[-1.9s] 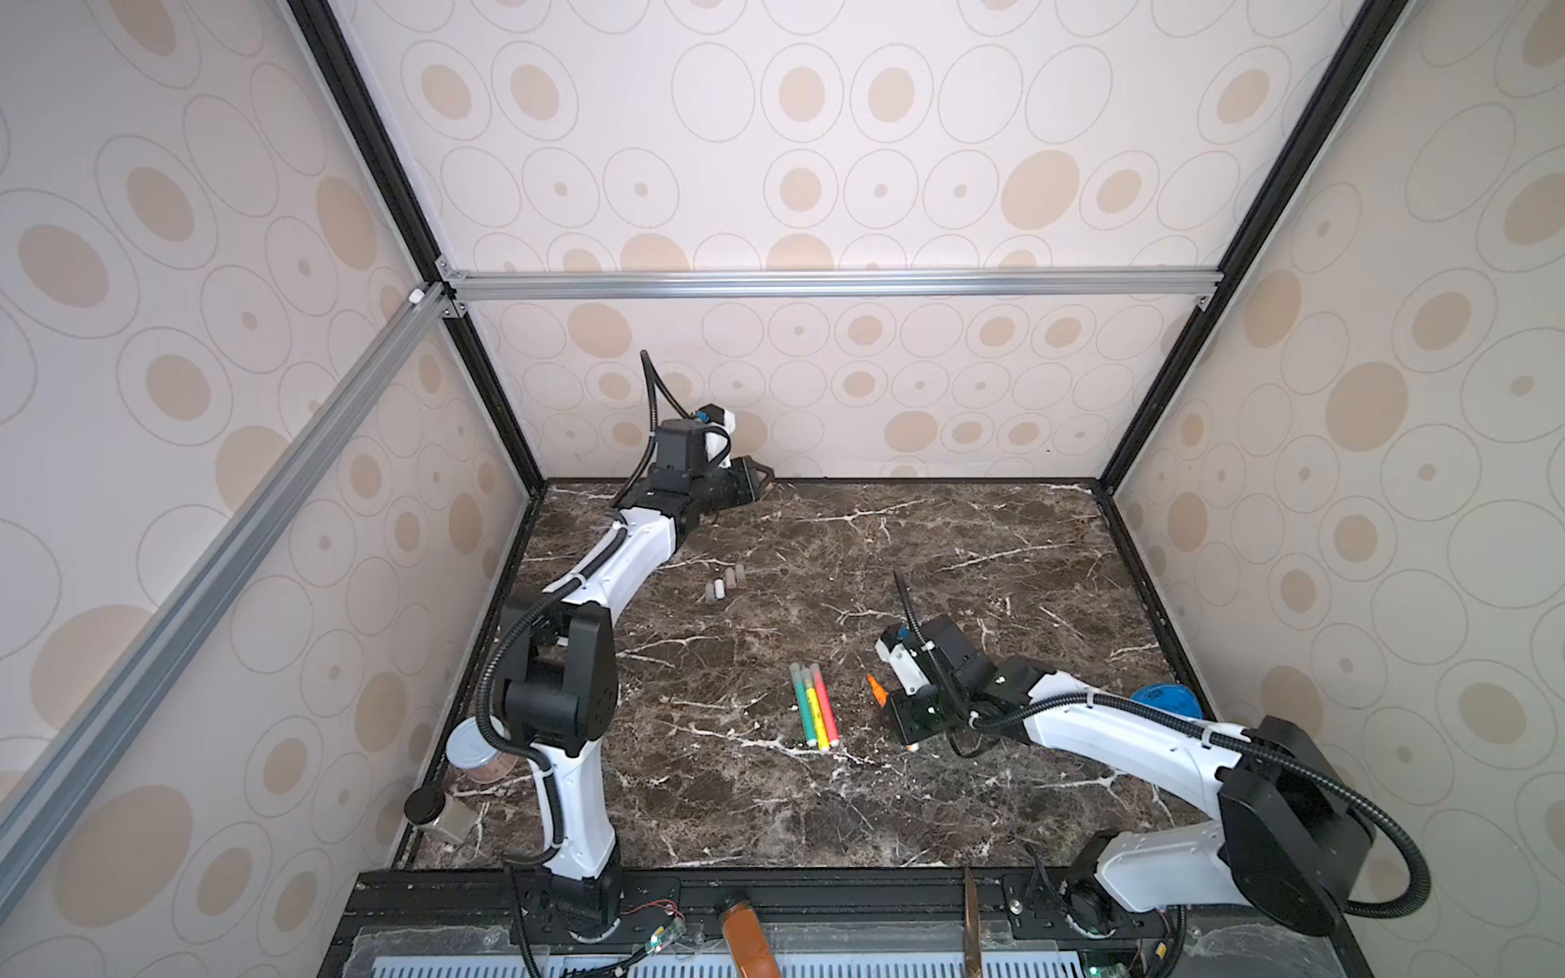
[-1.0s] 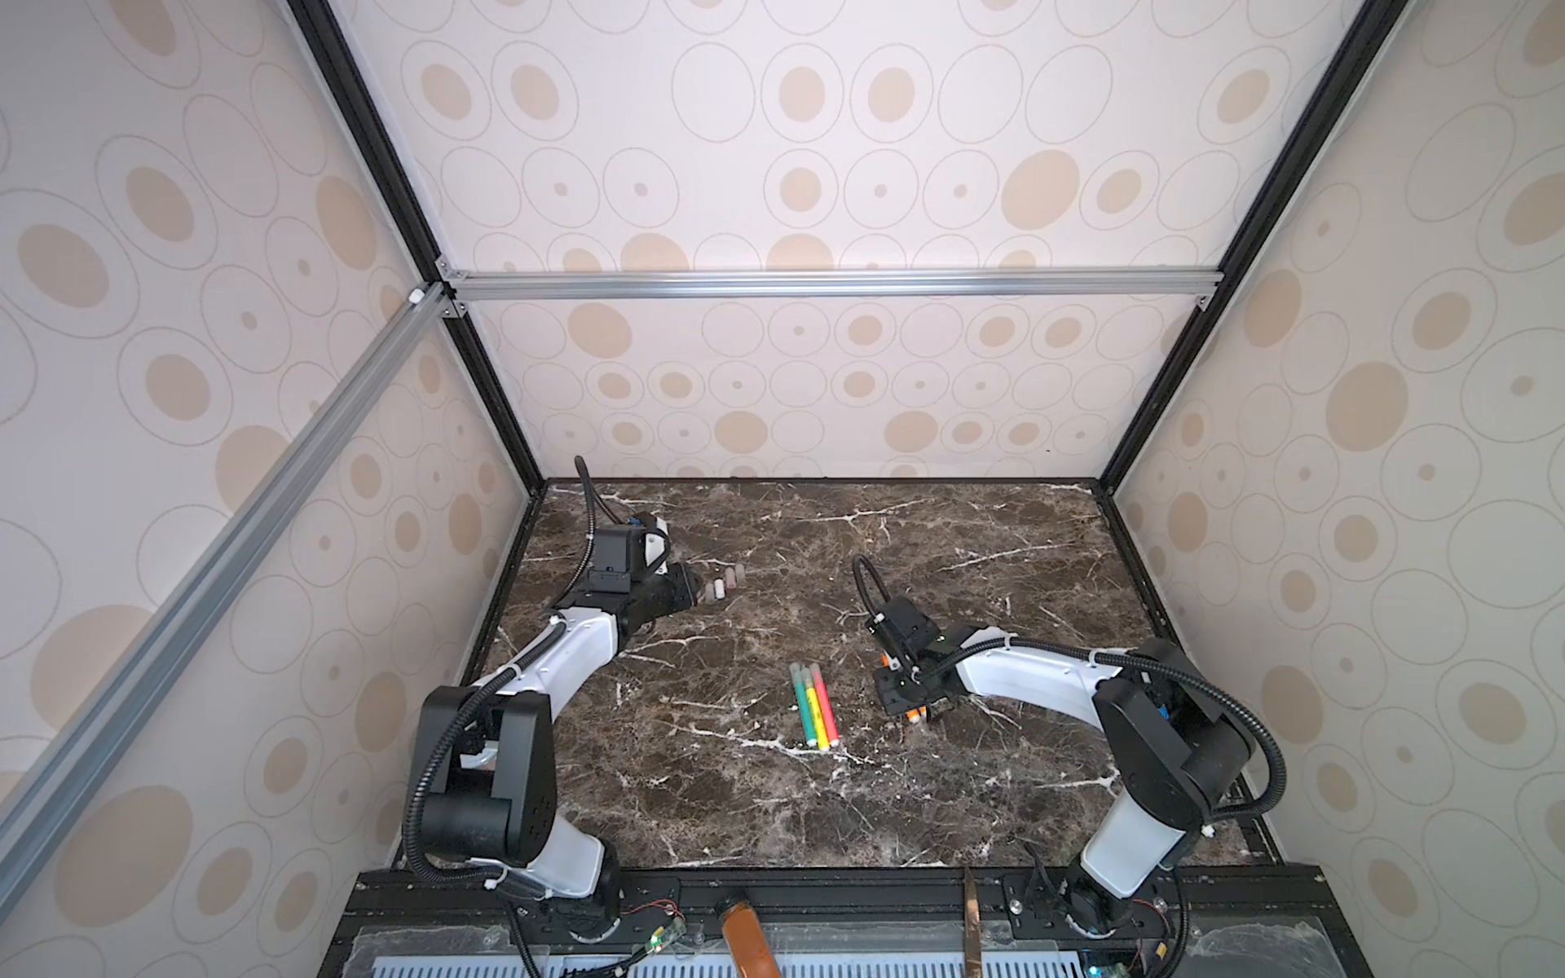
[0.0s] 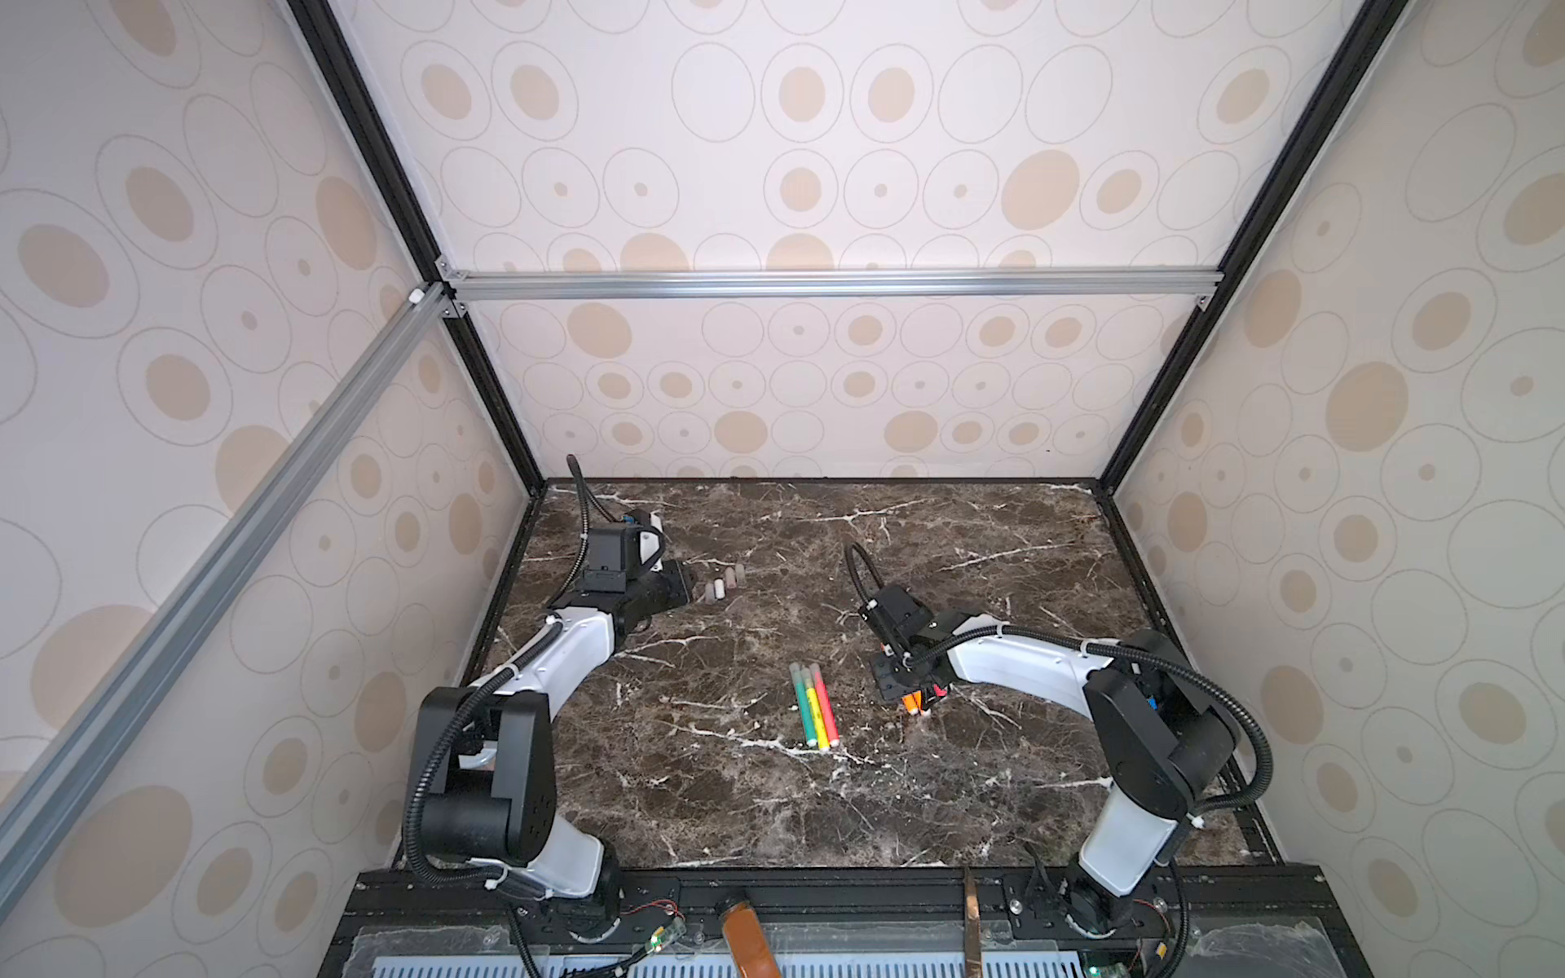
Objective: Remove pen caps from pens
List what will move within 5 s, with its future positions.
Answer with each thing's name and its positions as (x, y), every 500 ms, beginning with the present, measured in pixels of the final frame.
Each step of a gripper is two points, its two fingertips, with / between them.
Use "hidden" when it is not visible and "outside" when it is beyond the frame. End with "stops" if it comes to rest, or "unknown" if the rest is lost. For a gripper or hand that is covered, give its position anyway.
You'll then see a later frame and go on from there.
robot's right gripper: (895, 677)/(902, 674) (894, 679)/(908, 674) (892, 664)/(907, 659) (891, 658)/(906, 653) (890, 662)/(905, 657) (889, 662)/(903, 658) (886, 663)/(900, 659) (863, 670)/(878, 664) (838, 706)/(854, 700) (827, 713)/(846, 706) (823, 717)/(842, 710)

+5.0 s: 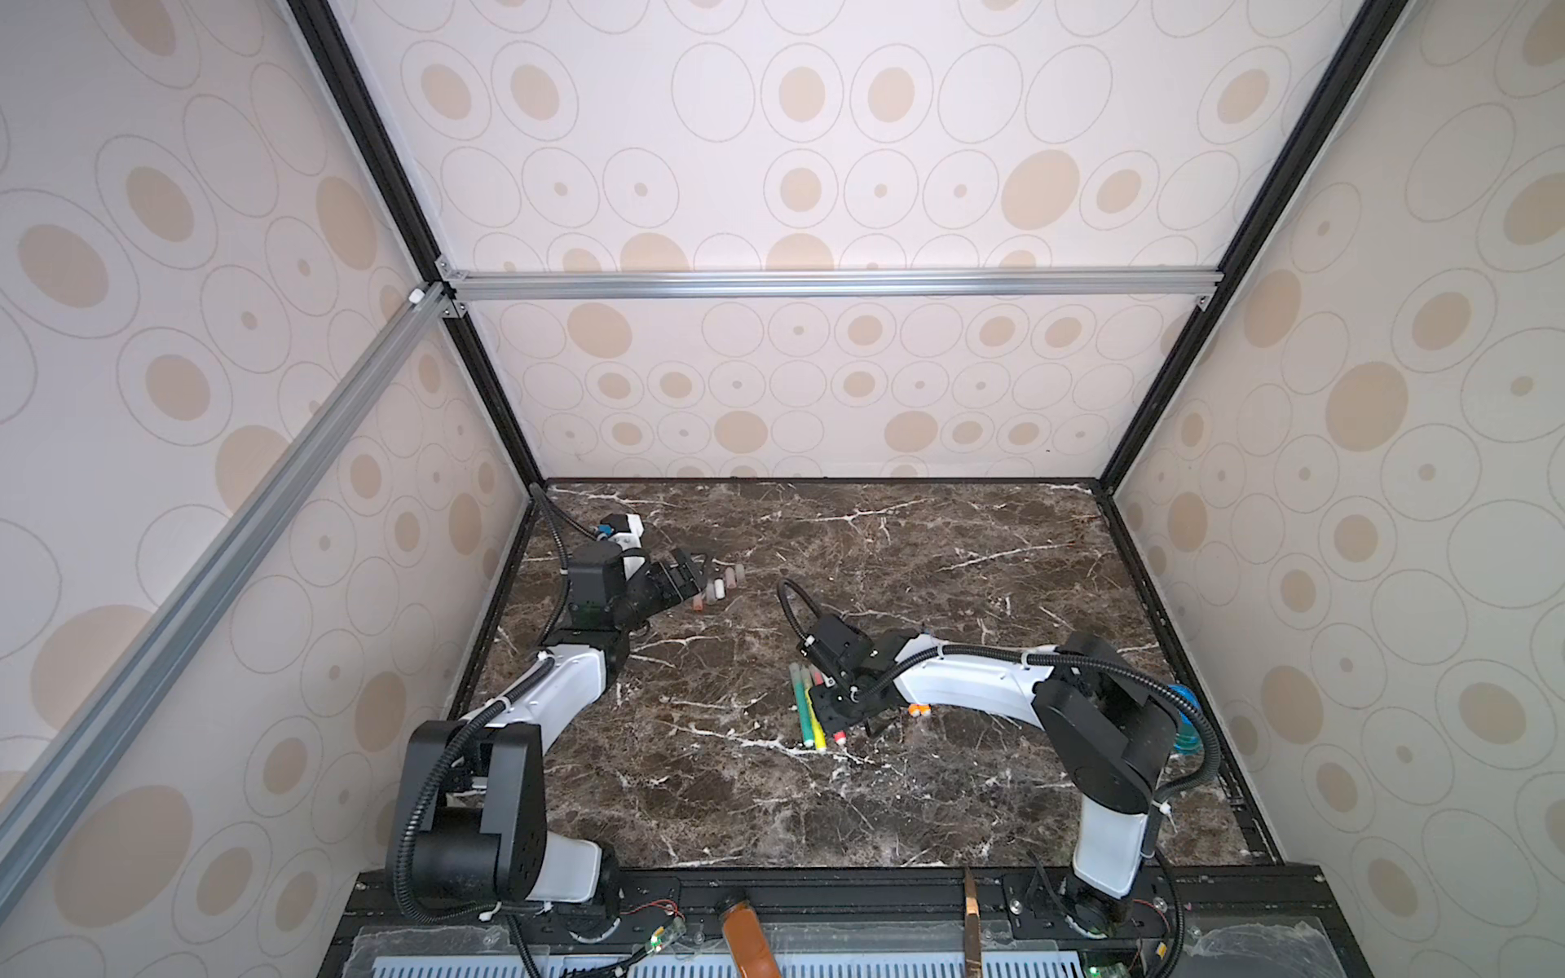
pink highlighter pen: (829, 704) (841, 702) (861, 641) (858, 638) (858, 641) (861, 641) (863, 638) (870, 636) (875, 635) (872, 655) (869, 675)
translucent pink pen cap: (814, 672) (826, 672) (849, 609) (846, 605) (846, 606) (849, 606) (853, 601) (861, 595) (864, 588) (802, 566) (740, 545)
robot's left gripper: (668, 573)/(709, 554) (689, 576)/(721, 563) (783, 609)/(807, 605) (827, 608)/(848, 605) (844, 602)/(858, 600) (857, 599)/(862, 598) (861, 598)/(866, 597) (860, 597)/(865, 596) (868, 580)/(874, 579) (796, 462)/(802, 461) (751, 512)/(758, 510)
robot's right gripper: (823, 717)/(842, 710) (842, 711)/(849, 708) (863, 654)/(870, 652) (858, 648)/(864, 646) (855, 645)/(862, 643) (856, 642)/(862, 640) (848, 643)/(864, 637) (846, 641)/(853, 639) (857, 634)/(863, 632) (852, 717)/(858, 714) (863, 703)/(870, 701)

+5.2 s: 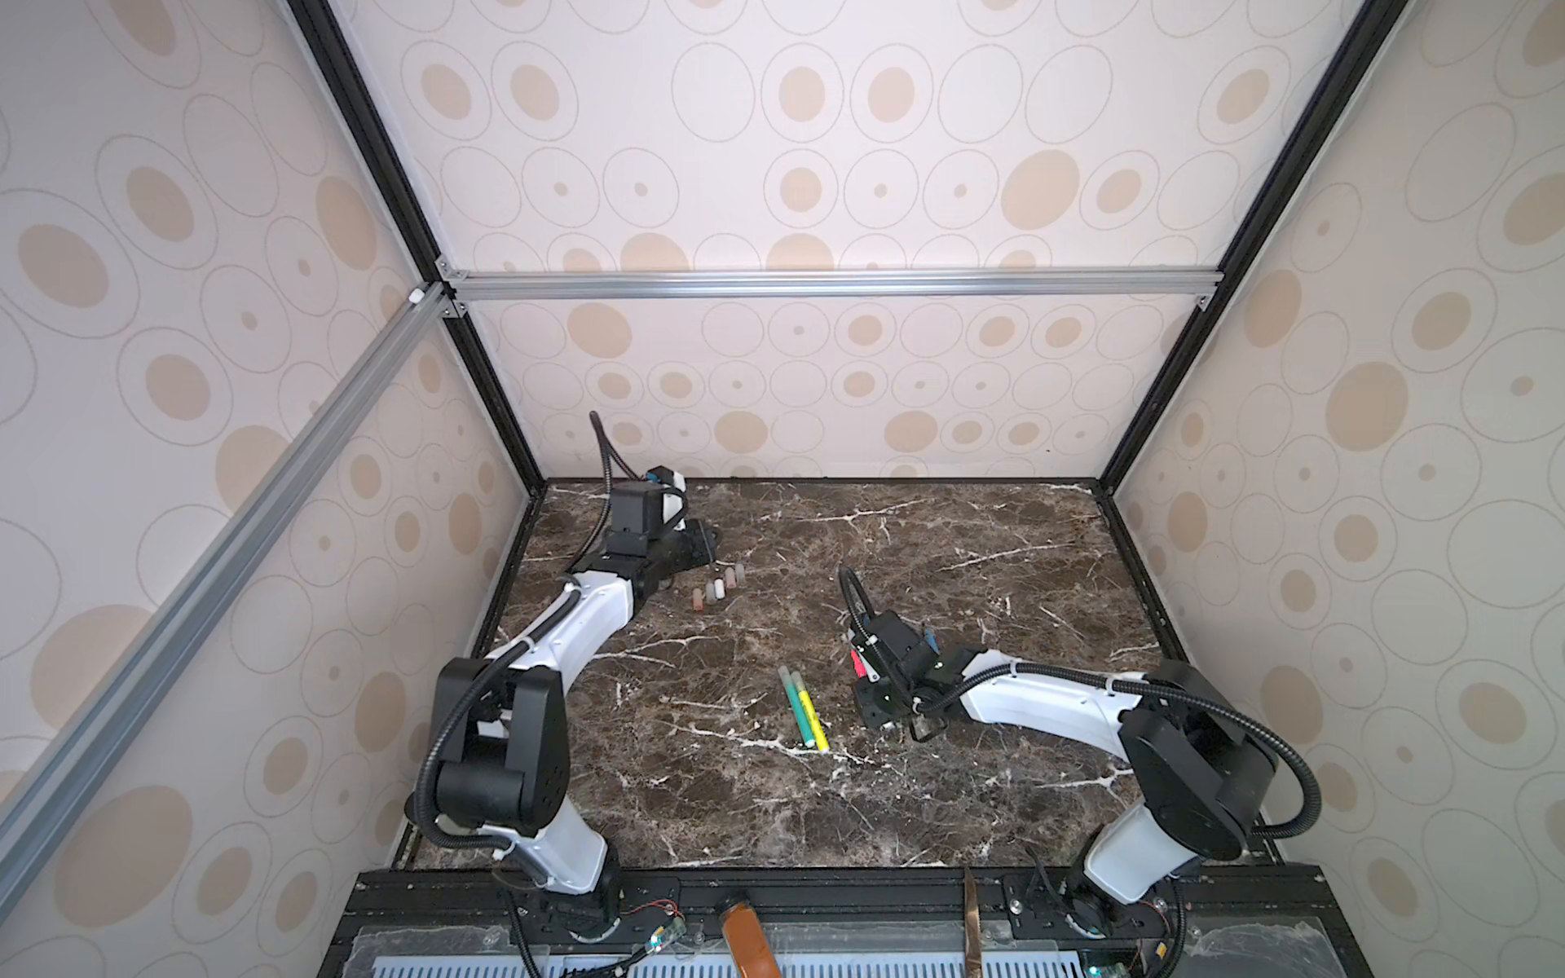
translucent pink pen cap: (719, 538) (687, 584) (683, 589) (682, 599) stops
robot's left gripper: (715, 536)/(722, 534) (680, 584)/(687, 582) (675, 585)/(682, 583) (676, 598)/(684, 595) (678, 622)/(685, 619) (679, 612)/(686, 610) (675, 607)/(690, 602) (674, 601)/(689, 596) (644, 563)/(691, 547) (652, 582)/(699, 564) (652, 584)/(698, 566)
robot's right gripper: (863, 700)/(871, 697) (878, 701)/(885, 698) (880, 701)/(894, 696) (887, 687)/(900, 681) (881, 666)/(897, 660) (880, 667)/(895, 661) (879, 668)/(894, 662) (866, 675)/(882, 669) (824, 703)/(841, 695) (811, 709)/(828, 701) (807, 716)/(824, 708)

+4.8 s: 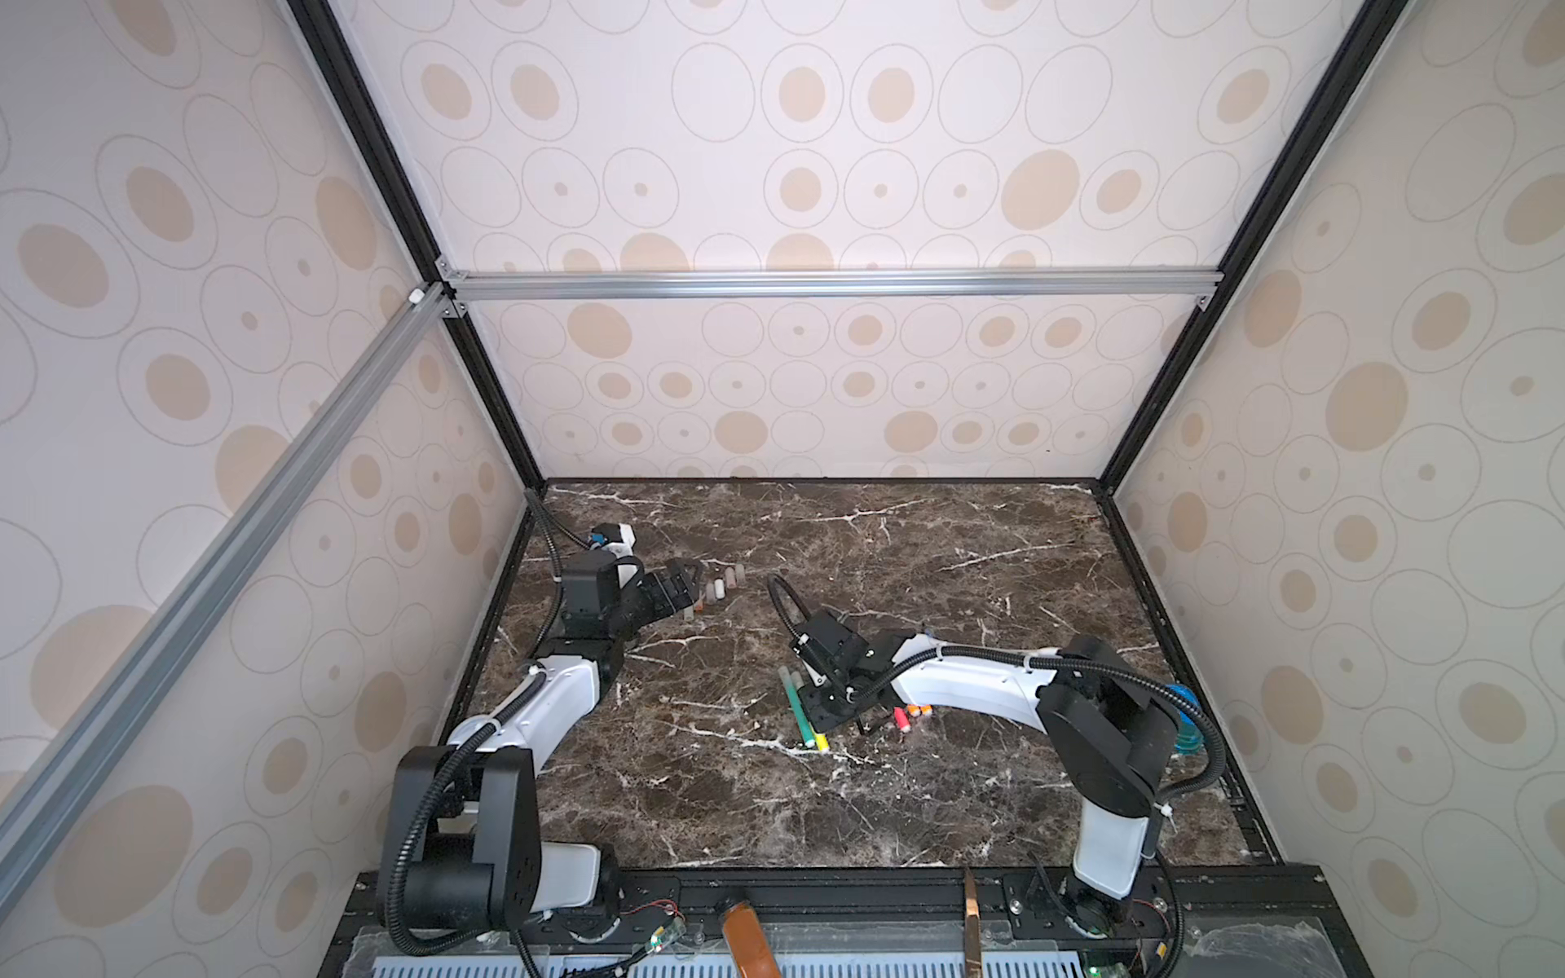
yellow highlighter pen: (809, 711) (814, 711) (828, 698) (851, 644) (851, 636) stops
translucent yellow pen cap: (797, 680) (797, 680) (809, 669) (836, 612) (837, 604) (838, 602) (839, 601) stops
robot's left gripper: (652, 584)/(698, 566) (651, 585)/(697, 567) (674, 592)/(711, 578) (765, 604)/(796, 600) (822, 605)/(841, 604) (837, 601)/(848, 600) (845, 601)/(850, 600) (849, 601)/(853, 601) (849, 601)/(853, 601) (844, 595)/(861, 593) (852, 594)/(863, 593)
robot's right gripper: (809, 714)/(827, 706) (809, 719)/(825, 712) (830, 711)/(836, 708) (849, 647)/(855, 645) stops

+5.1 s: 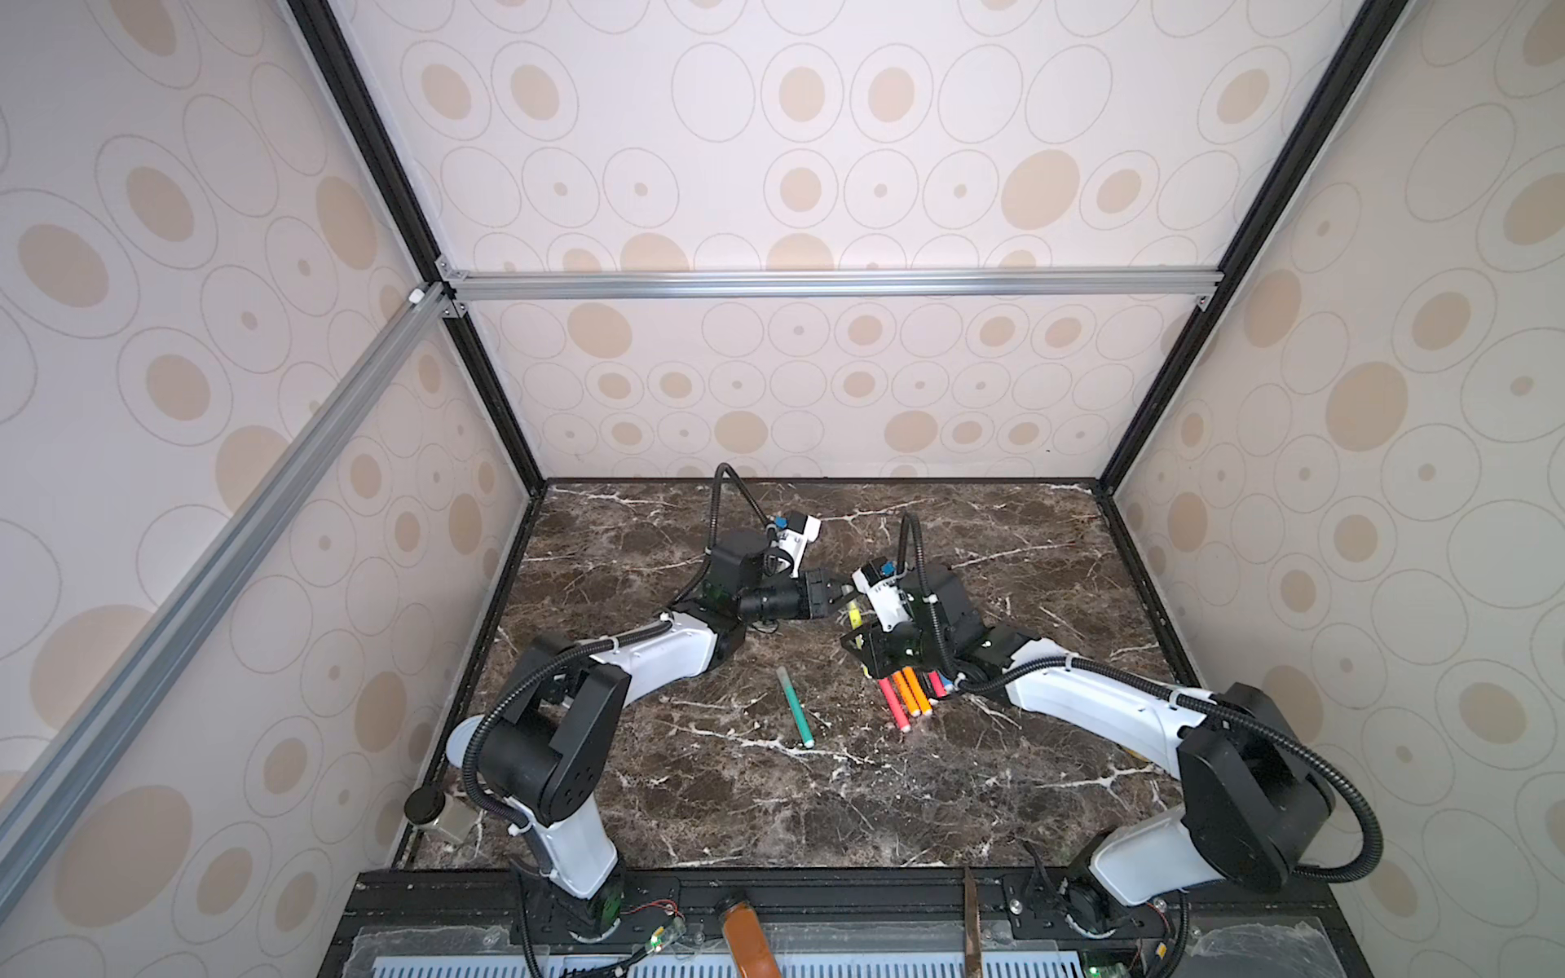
yellow highlighter pen: (863, 633) (863, 635) (863, 636) (864, 649) (865, 683) (868, 688) (871, 689) (878, 702) stops
translucent yellow pen cap: (851, 599) (851, 599) (851, 599) (840, 574) (813, 512) (764, 508) (701, 561) (678, 598) (671, 605) (671, 618) (675, 622)
robot's left gripper: (855, 590)/(864, 590) (858, 593)/(867, 592) (860, 595)/(866, 595) (860, 595)/(865, 595) (846, 534)/(852, 534) (784, 500)/(791, 499) (690, 572)/(698, 570) (662, 595)/(670, 593) (658, 604)/(666, 601) (656, 617)/(664, 614) (665, 627)/(673, 624)
robot's right gripper: (844, 641)/(850, 638) (844, 641)/(851, 638) (844, 638)/(851, 636) (844, 639)/(851, 637) (850, 673)/(856, 670) (858, 698)/(865, 695) (862, 698)/(869, 696) (870, 711)/(883, 705) (871, 696)/(879, 692) (871, 684)/(885, 677) (859, 669)/(874, 661)

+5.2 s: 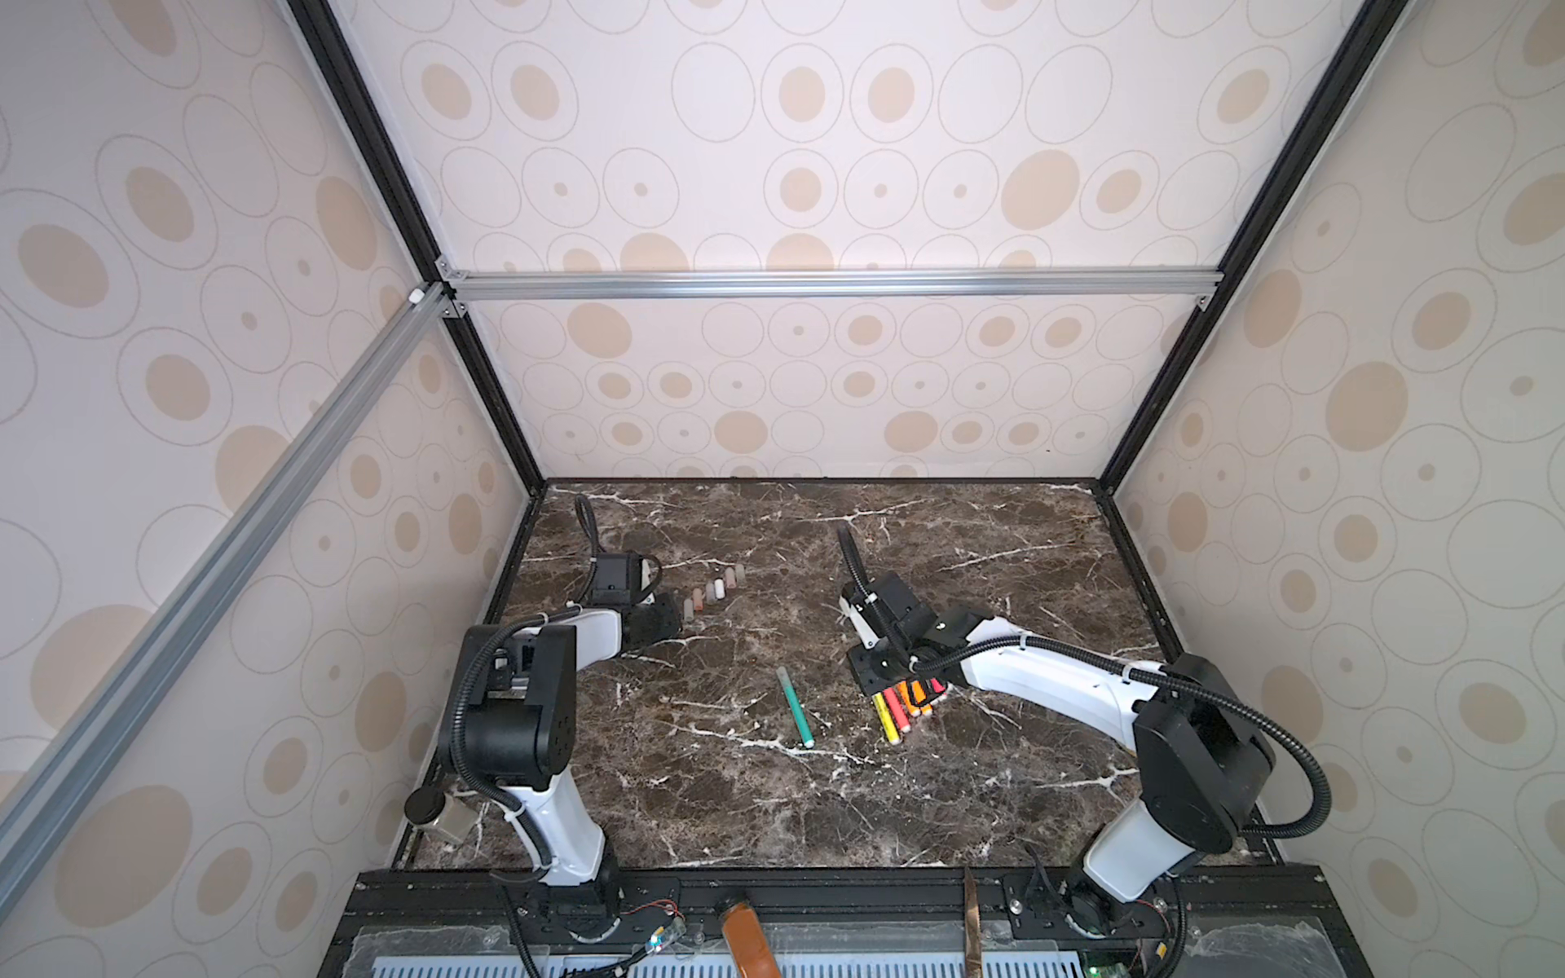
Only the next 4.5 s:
green highlighter pen: (795, 707) (795, 707) (795, 707) (796, 706) (806, 693) (831, 650) (840, 634) stops
robot's left gripper: (667, 622)/(674, 619) (667, 619)/(681, 614) (667, 618)/(683, 612) (670, 601)/(685, 595) (677, 585)/(692, 579) (760, 595)/(775, 593) (817, 595)/(832, 594) (838, 593)/(844, 593) stops
robot's right gripper: (854, 670)/(870, 663) (831, 690)/(850, 680) (792, 700)/(811, 689) (788, 711)/(802, 703) (800, 707)/(805, 704) (832, 636)/(838, 634) stops

